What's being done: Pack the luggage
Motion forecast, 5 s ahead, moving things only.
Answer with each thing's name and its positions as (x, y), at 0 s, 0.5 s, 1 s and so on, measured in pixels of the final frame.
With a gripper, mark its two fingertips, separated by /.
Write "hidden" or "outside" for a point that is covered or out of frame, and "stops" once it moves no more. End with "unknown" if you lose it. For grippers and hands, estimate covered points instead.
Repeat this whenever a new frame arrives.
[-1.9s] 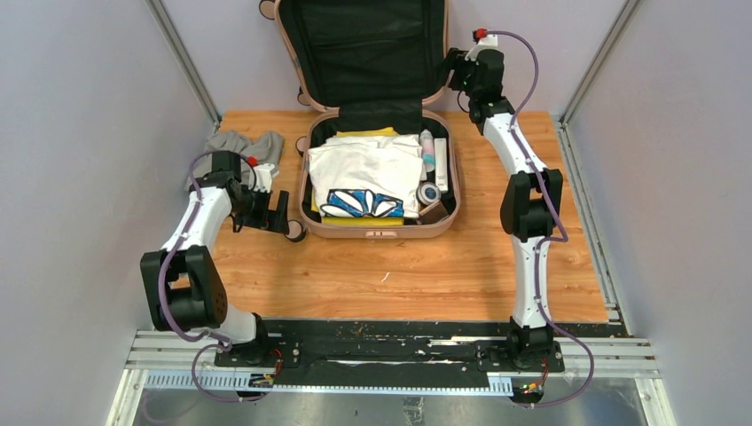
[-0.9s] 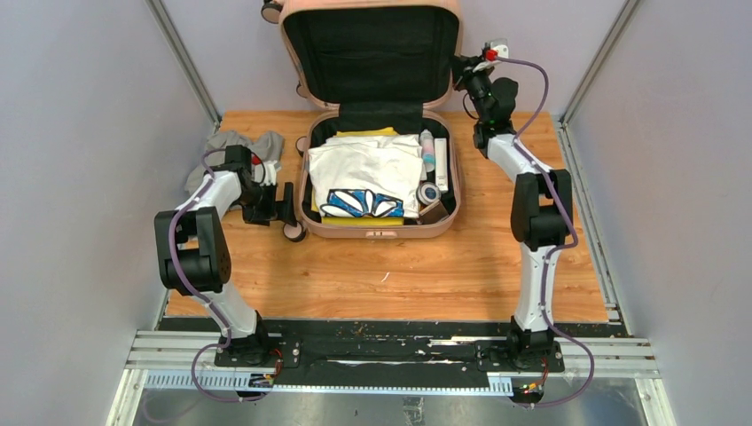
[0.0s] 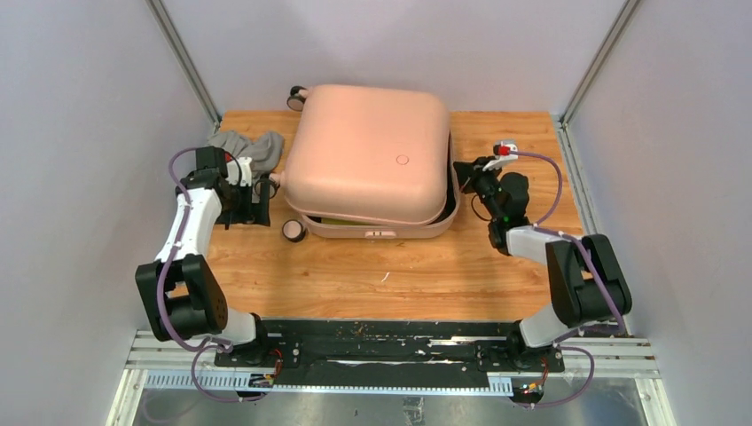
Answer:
robot's left gripper: (235, 223)/(268, 223) (224, 226)/(259, 229) (210, 193)/(249, 197) (231, 174)/(267, 178) (238, 191)/(274, 198) (253, 220)/(286, 235) (252, 224)/(284, 240) (250, 221)/(282, 237) (254, 216)/(286, 232) (258, 207)/(290, 223) (263, 199)/(294, 214)
robot's right gripper: (455, 161)/(455, 161) (474, 155)/(483, 157) (457, 142)/(469, 147) (477, 162)/(485, 169) (459, 163)/(467, 168) (458, 164)/(467, 169) (451, 155)/(462, 160) (455, 155)/(464, 160) (466, 157)/(475, 163) (449, 165)/(458, 169) (457, 172)/(458, 173)

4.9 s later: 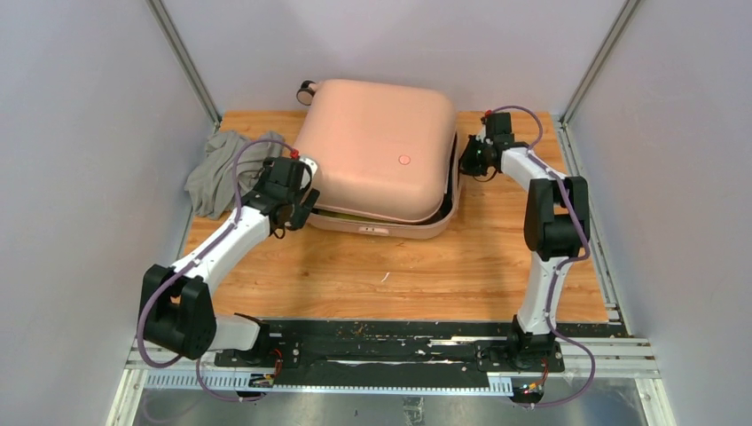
pink hard-shell suitcase: (377, 159) (379, 160) (381, 161) (382, 165) (382, 168) (376, 174) (370, 182) (368, 184) (367, 185) (367, 182) (367, 175)
robot's left gripper: (262, 200)/(294, 215) (279, 171)/(308, 187) (248, 186)/(281, 198) (248, 193)/(282, 203) (263, 205)/(295, 212) (262, 185)/(293, 191) (263, 167)/(293, 175) (235, 200)/(269, 203) (239, 221)/(272, 223) (252, 221)/(277, 221) (250, 200)/(277, 200)
robot's right gripper: (457, 172)/(458, 172) (463, 206)/(464, 206) (427, 238)/(435, 240) (486, 175)/(495, 183) (454, 154)/(456, 156) (444, 193)/(444, 193) (439, 206)/(443, 207) (435, 219)/(439, 221) (434, 223)/(439, 225) (431, 221)/(435, 223) (435, 219)/(448, 224)

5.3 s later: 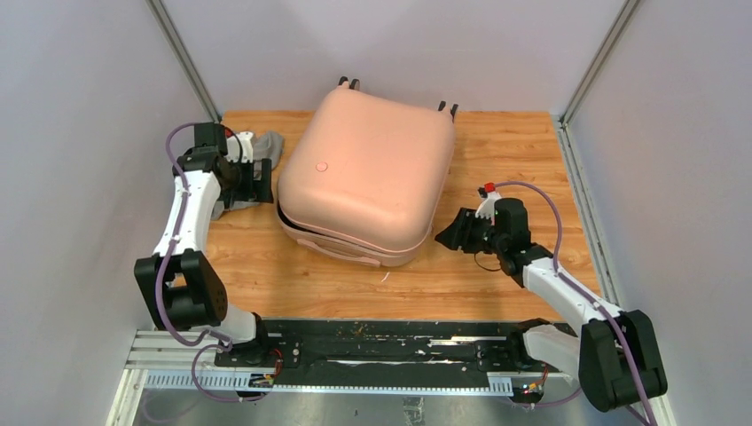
robot's left gripper: (240, 199)/(272, 200) (241, 204)/(273, 205) (238, 203)/(271, 205) (233, 204)/(266, 208) (249, 222)/(275, 240) (282, 250)/(277, 281) (303, 241)/(294, 268) (309, 240)/(303, 254) (310, 243)/(310, 245) stops
robot's right gripper: (437, 236)/(449, 237) (423, 233)/(432, 228) (404, 235)/(410, 228) (403, 234)/(407, 227) (406, 234)/(406, 234) (406, 233)/(406, 233) (407, 233)/(407, 233) (407, 233)/(407, 233) (408, 233)/(408, 233) (404, 239)/(404, 239) (392, 256)/(392, 256)

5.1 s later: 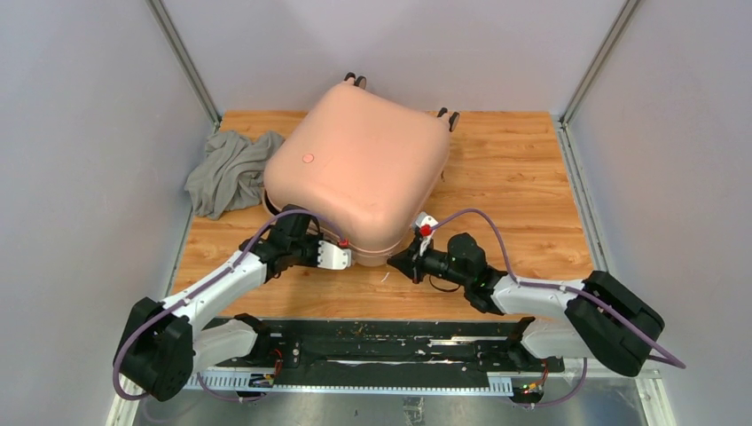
robot's left gripper: (312, 246)/(312, 247) (322, 254)/(322, 256) (347, 241)/(342, 274) (280, 179)/(294, 205) (250, 178)/(270, 185) (270, 196)/(288, 202) (297, 218)/(311, 230) (267, 167)/(287, 179) (277, 195)/(295, 206) (282, 198)/(301, 209) (285, 177)/(305, 186)
robot's right gripper: (387, 261)/(387, 261) (382, 265)/(383, 264) (415, 249)/(426, 246) (434, 239)/(446, 240) (454, 225)/(466, 231) (446, 180)/(455, 186) (443, 148)/(453, 153) (479, 182)/(493, 189) (456, 216)/(469, 216) (449, 216)/(461, 215) (462, 224)/(475, 225)

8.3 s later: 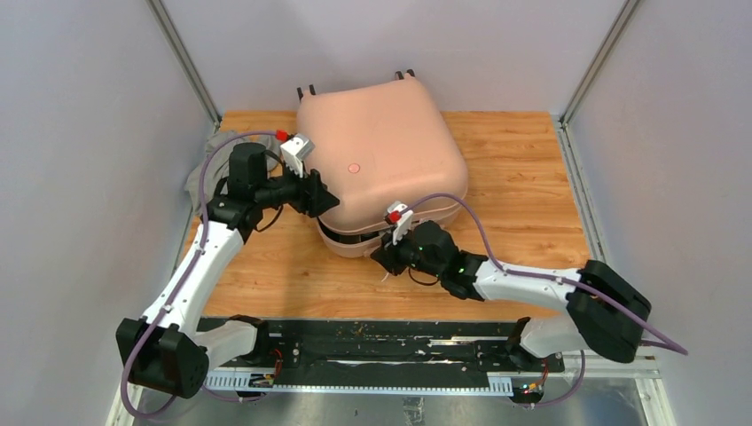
robot's left gripper: (326, 190)/(339, 200) (281, 167)/(297, 170) (283, 168)/(297, 168) (289, 163)/(305, 163) (297, 170)/(304, 170) (298, 199)/(308, 202) (253, 134)/(275, 144) (261, 138)/(280, 137) (271, 120)/(288, 108) (284, 117)/(294, 101) (298, 113)/(302, 97)
robot's right gripper: (372, 253)/(374, 251) (428, 225)/(439, 223) (449, 231)/(461, 234) (446, 234)/(457, 237) (446, 214)/(455, 218) (453, 201)/(462, 205) (455, 199)/(471, 201) (440, 214)/(455, 214) stops

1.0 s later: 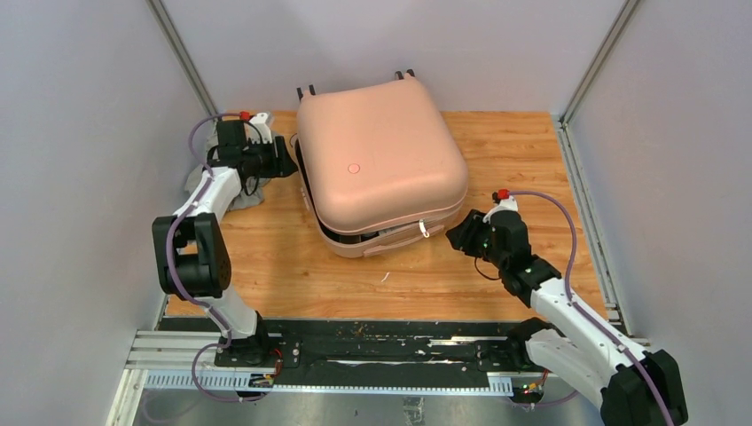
robot's left gripper: (282, 167)/(297, 167) (289, 163)/(305, 163) (298, 172)/(304, 172) (297, 202)/(309, 205) (254, 133)/(275, 142) (262, 135)/(280, 133) (272, 119)/(289, 106) (285, 116)/(294, 100) (298, 113)/(301, 97) (297, 111)/(298, 97) (295, 108)/(296, 94)
robot's right gripper: (449, 231)/(460, 234) (445, 233)/(456, 236) (446, 212)/(455, 216) (456, 199)/(466, 203) (452, 201)/(468, 203) (439, 215)/(454, 215) (439, 215)/(453, 215) (439, 214)/(453, 215) (437, 217)/(450, 216) (435, 219)/(446, 216) (425, 221)/(436, 216)

